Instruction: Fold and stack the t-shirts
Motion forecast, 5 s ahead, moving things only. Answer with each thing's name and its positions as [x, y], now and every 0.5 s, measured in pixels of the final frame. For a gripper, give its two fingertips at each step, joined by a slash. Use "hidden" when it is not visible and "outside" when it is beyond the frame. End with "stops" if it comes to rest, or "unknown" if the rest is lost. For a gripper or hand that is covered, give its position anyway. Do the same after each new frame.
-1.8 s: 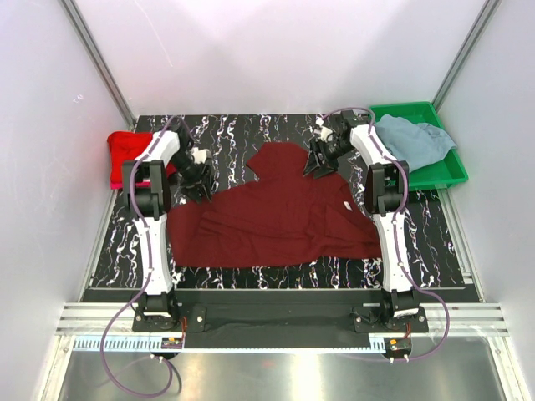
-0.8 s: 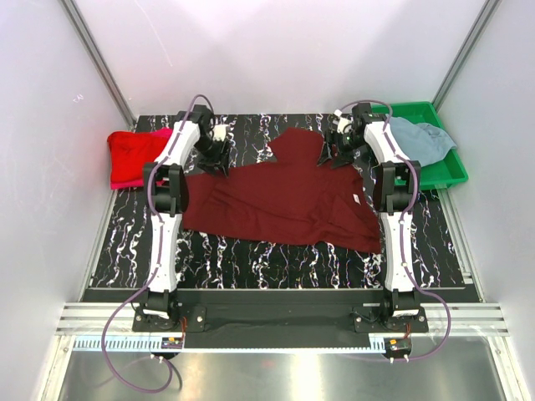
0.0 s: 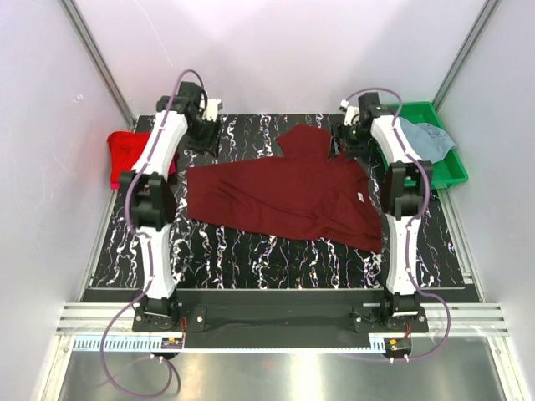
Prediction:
left gripper: [206, 155]/[217, 157] [218, 161]/[228, 163] [221, 164]/[231, 167] [222, 165]/[232, 167] [222, 165]/[232, 167] [223, 165]/[233, 167] [224, 165]/[234, 168] [223, 167]/[234, 170] [217, 180]/[230, 185] [217, 174]/[230, 177] [220, 175]/[231, 178]
right gripper: [329, 158]/[344, 160] [340, 181]/[352, 178] [335, 213]/[344, 208] [331, 218]/[339, 213] [332, 219]/[339, 214] [333, 220]/[339, 215] [336, 220]/[339, 218] [337, 214]/[340, 212] [339, 201]/[342, 200] stops

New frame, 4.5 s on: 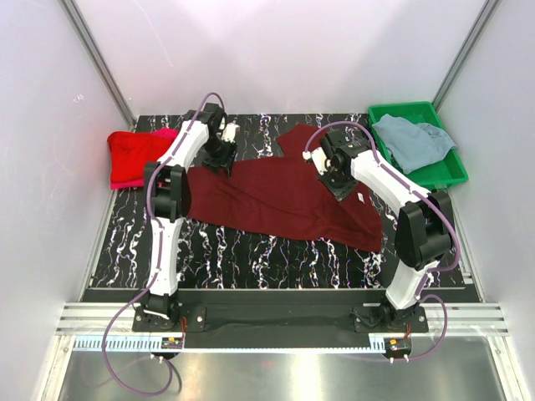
maroon t-shirt: [289, 191] [289, 191] [289, 191] [287, 189] [285, 187] [285, 185] [283, 187] [279, 193] [276, 195] stops
left gripper: [217, 174]/[230, 176] [220, 175]/[231, 178] [224, 178]/[227, 179] [206, 158]/[209, 159] [198, 185]/[201, 186] [179, 191]/[182, 191] [165, 200]/[168, 200] [160, 223]/[162, 222] [162, 222]/[164, 221] [162, 214]/[165, 213] [162, 213]/[165, 212]
right gripper: [339, 200]/[341, 200] [339, 200]/[341, 200] [339, 201]/[341, 200] [341, 198]/[343, 197] [359, 196]/[361, 195] [376, 208]/[379, 209] [381, 213]/[384, 215] [377, 211]/[380, 213] [357, 187]/[359, 188] [349, 173]/[352, 175] [354, 168]/[356, 169]

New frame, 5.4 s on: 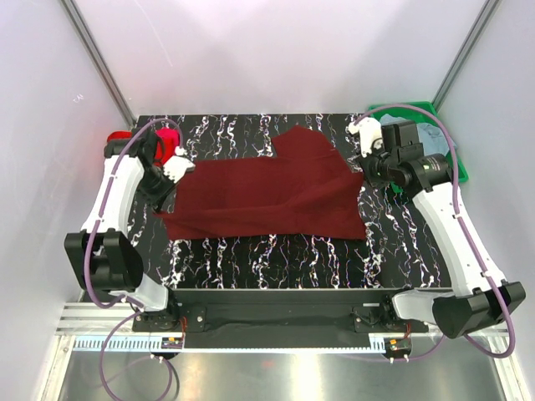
left gripper: [155, 212]/[158, 211] [160, 211]/[163, 210] [169, 224]/[171, 221] [169, 231]/[171, 229] [169, 230]/[172, 227] [172, 224]/[175, 223] [174, 212]/[176, 211] [176, 210]/[179, 209] [173, 203]/[183, 204] [186, 188]/[207, 190] [184, 197]/[208, 200]
right gripper: [362, 172]/[364, 174] [369, 188]/[372, 190] [373, 196]/[375, 198] [373, 195]/[375, 196] [370, 188]/[372, 190] [360, 173]/[363, 175] [351, 161]/[354, 162] [348, 164]/[351, 166] [345, 172]/[353, 171] [337, 165]/[348, 164] [313, 150]/[327, 149]

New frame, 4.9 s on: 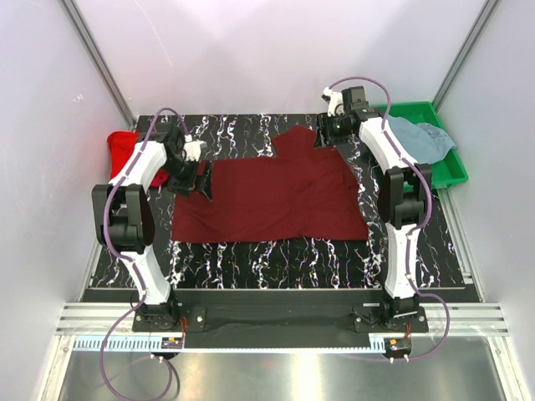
left gripper: [186, 196]/[211, 200] [166, 199]/[192, 201] [188, 206]/[211, 210] [202, 220]/[223, 223] [202, 224]/[224, 225] [202, 224]/[224, 225] [203, 224]/[224, 225] [204, 224]/[225, 226] [204, 224]/[225, 227] [205, 225]/[226, 228] [202, 211]/[224, 215]
right gripper: [315, 146]/[329, 146] [294, 174]/[307, 169] [299, 186]/[311, 180] [302, 189]/[311, 183] [304, 184]/[307, 182] [304, 173]/[308, 170] [312, 171]/[319, 168] [321, 169]/[329, 166] [327, 168]/[335, 166] [332, 169]/[337, 167] [332, 158]/[341, 157]

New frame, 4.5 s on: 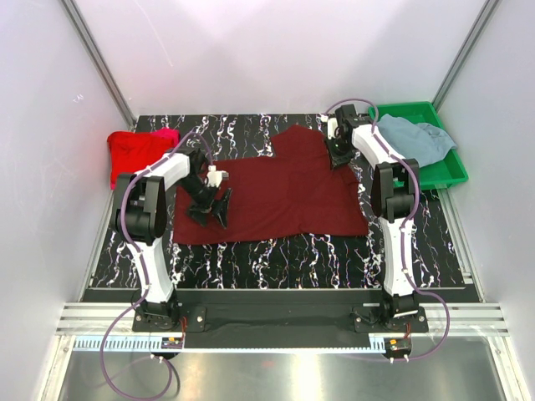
left gripper: [205, 225]/[226, 228] [202, 210]/[224, 214] [195, 204]/[218, 207] [192, 198]/[216, 200] [192, 189]/[216, 192] [181, 191]/[201, 192] [169, 196]/[186, 195] [174, 199]/[187, 196] [173, 199]/[186, 196] [171, 199]/[183, 196] [177, 203]/[188, 200]
right gripper: [332, 169]/[337, 167] [332, 157]/[341, 156] [321, 163]/[335, 161] [316, 175]/[331, 174] stops

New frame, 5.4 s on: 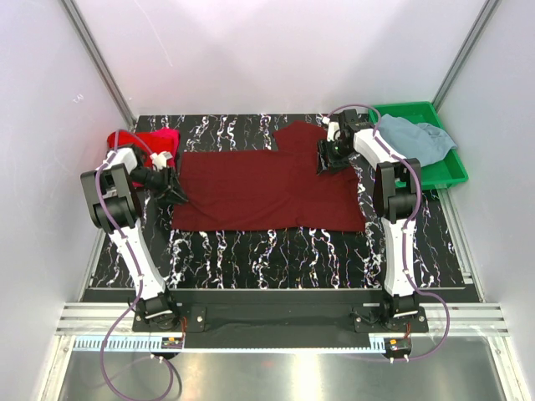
left gripper: [178, 203]/[189, 200] [178, 203]/[187, 201] [179, 204]/[185, 201] [179, 204]/[183, 203] [175, 208]/[179, 206] [169, 208]/[175, 206] [166, 170]/[179, 170] [176, 145]/[191, 145] [189, 150]/[202, 150] [194, 151]/[207, 152] [186, 144]/[200, 144]
right gripper: [318, 173]/[332, 173] [318, 173]/[332, 173] [318, 173]/[332, 173] [317, 174]/[331, 173] [317, 174]/[331, 173] [318, 171]/[331, 171] [318, 162]/[332, 161] [319, 145]/[333, 145] [320, 146]/[333, 146] [322, 147]/[335, 147] [328, 142]/[341, 141]

